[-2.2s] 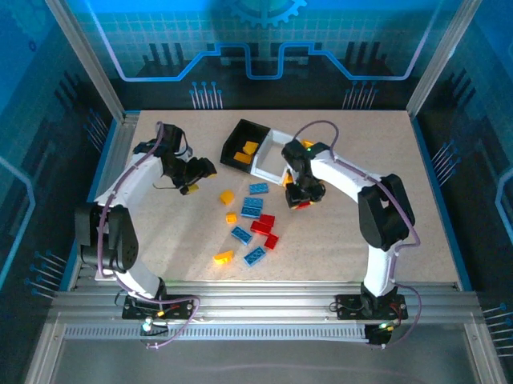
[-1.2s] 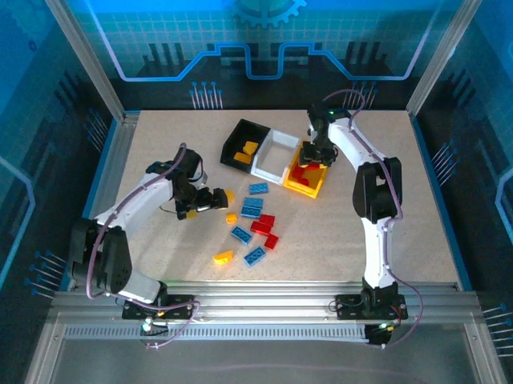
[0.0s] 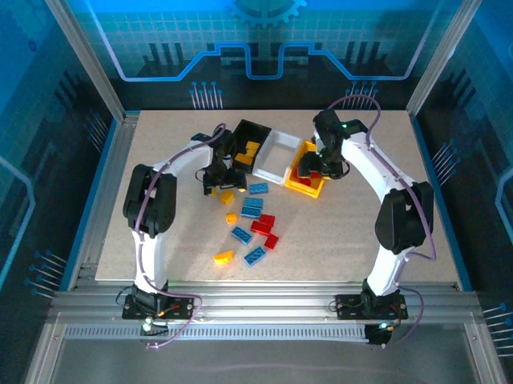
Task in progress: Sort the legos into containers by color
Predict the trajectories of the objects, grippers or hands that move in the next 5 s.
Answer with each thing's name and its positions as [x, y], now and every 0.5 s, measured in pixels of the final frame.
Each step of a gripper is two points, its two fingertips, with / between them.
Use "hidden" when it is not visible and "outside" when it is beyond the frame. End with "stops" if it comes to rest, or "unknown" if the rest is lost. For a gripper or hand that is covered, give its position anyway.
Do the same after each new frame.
yellow lego brick: [227, 197] [227, 197] [226, 197] [222, 192] [226, 168] [239, 146] stops
robot's left gripper: [218, 195]/[240, 191] [215, 199]/[234, 201] [216, 199]/[232, 201] [219, 201]/[227, 202] [221, 159]/[229, 158] [237, 146]/[246, 143] [234, 147]/[248, 140] [209, 193]/[226, 189] [201, 221]/[218, 216] stops
robot's right gripper: [304, 176]/[324, 177] [304, 177]/[324, 178] [300, 178]/[320, 179] [298, 179]/[318, 180] [297, 189]/[317, 191] [298, 196]/[318, 198] [297, 202]/[317, 203] [272, 225]/[292, 220] [265, 244]/[284, 236] [262, 245]/[282, 238] [275, 245]/[294, 240]

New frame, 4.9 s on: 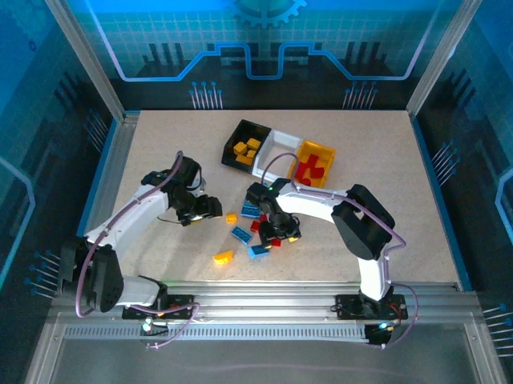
small red lego brick: [275, 241] [277, 240] [284, 237] [289, 225] [308, 183] [312, 170] [310, 170] [309, 170] hidden [309, 170] [309, 170]
robot's left gripper: [201, 220]/[218, 216] [202, 221]/[219, 216] [201, 224]/[219, 219] [204, 223]/[221, 217] [204, 224]/[222, 218] [195, 236]/[213, 228] [192, 240]/[212, 233] [200, 251]/[224, 250] [218, 242]/[239, 249] [217, 247]/[236, 253] [216, 255]/[233, 260]
robot's right gripper: [271, 245]/[290, 240] [273, 243]/[292, 238] [277, 239]/[290, 235] [282, 231]/[291, 228] [303, 172]/[313, 174] [301, 163]/[311, 165] [298, 160]/[313, 163] [277, 193]/[294, 192] [290, 201]/[308, 202] [300, 199]/[317, 201] [300, 200]/[317, 202]

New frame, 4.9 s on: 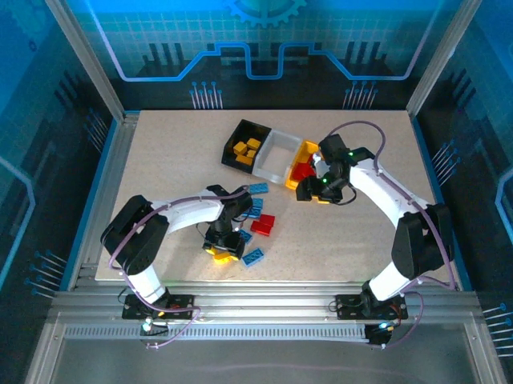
curved yellow lego brick: [224, 258] [219, 261] [223, 255] [224, 167] [236, 159] [247, 151] [256, 145] stops
blue lego brick: [241, 235] [241, 235] [241, 235] [241, 235] [241, 235] [241, 235] [241, 235] [241, 235] [241, 235] [245, 234] [253, 206]
long red lego brick: [261, 228] [261, 228] [261, 228] [261, 228] [261, 228] [261, 228] [261, 228] [265, 229] [270, 232] stops
robot's left gripper: [216, 254]/[234, 259] [218, 260]/[227, 262] [224, 252]/[230, 253] [223, 165]/[228, 163] [242, 137]/[246, 135] [240, 139]/[250, 134] [215, 151]/[230, 145] [191, 193]/[207, 185] [184, 195]/[201, 187] [184, 201]/[201, 192] [186, 203]/[204, 193]
robot's right gripper: [300, 199]/[317, 201] [300, 201]/[317, 203] [300, 201]/[317, 203] [302, 198]/[319, 200] [301, 210]/[319, 212] [291, 223]/[310, 222] [251, 245]/[267, 235] [236, 250]/[252, 236] [237, 238]/[251, 224] [240, 235]/[248, 227] [246, 204]/[255, 200]

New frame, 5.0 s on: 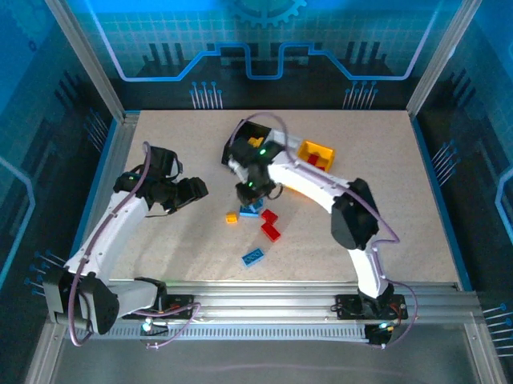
blue lego brick: [253, 206] [275, 153] [277, 164] stops
blue lego brick: [252, 258] [252, 258] [252, 258] [252, 258] [249, 258] [241, 222] [265, 167] [276, 153] [281, 157] stops
robot's left gripper: [186, 203]/[204, 194] [211, 223]/[236, 223] [230, 241]/[256, 252] [248, 251]/[265, 265] [249, 252]/[255, 258] [238, 227]/[246, 229] [266, 150]/[273, 148] [273, 154]/[280, 152] [268, 155]/[280, 152] [226, 167]/[241, 163] [192, 201]/[207, 194]
robot's right gripper: [247, 203]/[255, 198] [266, 150]/[275, 150] [264, 158]/[277, 158] [281, 159]/[296, 160] [292, 186]/[308, 187] [295, 187]/[311, 188] [307, 198]/[323, 200] [318, 209]/[335, 212] [310, 214]/[328, 216] [264, 233]/[281, 225] [263, 234]/[277, 225]

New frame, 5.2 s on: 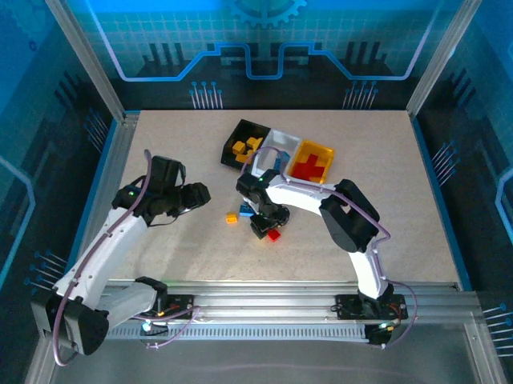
long red lego brick: [270, 232] [277, 203] [285, 174] [319, 154] [313, 155] hidden hidden [305, 158] stops
robot's left gripper: [190, 204]/[206, 196] [192, 205]/[207, 198] [196, 208]/[211, 200] [203, 215]/[219, 206] [203, 216]/[220, 207] [204, 215]/[221, 206] [209, 212]/[227, 202] [208, 209]/[232, 196] [199, 220]/[223, 207] [192, 227]/[215, 213] [190, 228]/[214, 213]
robot's right gripper: [264, 235]/[277, 226] [267, 231]/[274, 226] [278, 170]/[285, 170] [316, 150]/[323, 152] [309, 147]/[317, 151] [305, 150]/[316, 155] [296, 165]/[312, 167] [272, 213]/[289, 206] [264, 232]/[279, 220] [263, 227]/[276, 215] [266, 220]/[279, 209]

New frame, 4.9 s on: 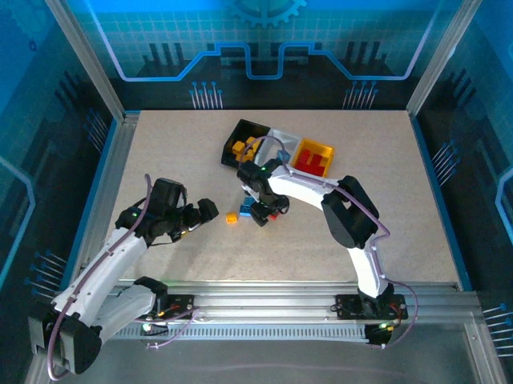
red lego brick: [272, 214] [275, 210] [277, 209] [276, 211] [276, 213] [278, 211] [291, 192] [304, 174] [311, 169] [312, 173] [312, 174]
robot's left gripper: [191, 228]/[214, 213] [191, 228]/[214, 213] [191, 230]/[214, 215] [189, 231]/[212, 215] [190, 232]/[213, 216] [190, 232]/[213, 216] [189, 232]/[212, 216] [190, 231]/[214, 216] [206, 232]/[233, 225] [214, 225]/[238, 222] [221, 222]/[240, 221]
robot's right gripper: [264, 221]/[278, 210] [268, 217]/[282, 207] [268, 211]/[282, 200] [270, 205]/[284, 196] [267, 210]/[281, 202] [269, 218]/[283, 211] [274, 216]/[280, 212] [286, 177]/[293, 175] [305, 169]/[315, 168] [306, 168]/[318, 167] [308, 180]/[320, 179]

